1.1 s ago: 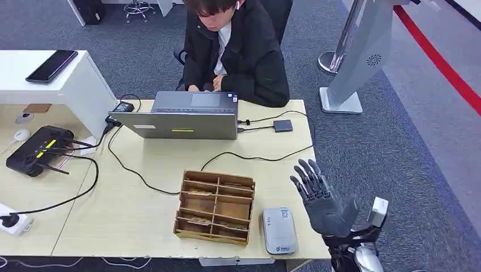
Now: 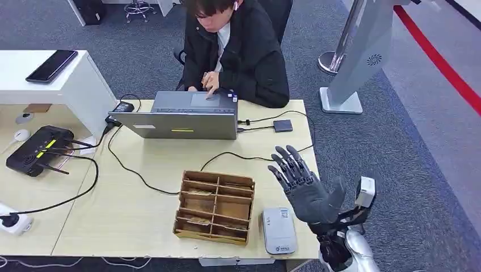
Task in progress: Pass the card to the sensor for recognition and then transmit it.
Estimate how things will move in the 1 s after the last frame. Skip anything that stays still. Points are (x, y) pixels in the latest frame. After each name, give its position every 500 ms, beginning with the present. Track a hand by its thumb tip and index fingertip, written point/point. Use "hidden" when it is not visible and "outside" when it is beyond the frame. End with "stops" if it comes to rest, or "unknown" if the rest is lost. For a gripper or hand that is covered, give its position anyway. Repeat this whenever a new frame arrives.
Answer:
robot hand: (340, 179)/(289, 147) (294, 161)/(241, 142) (280, 143)/(229, 129)

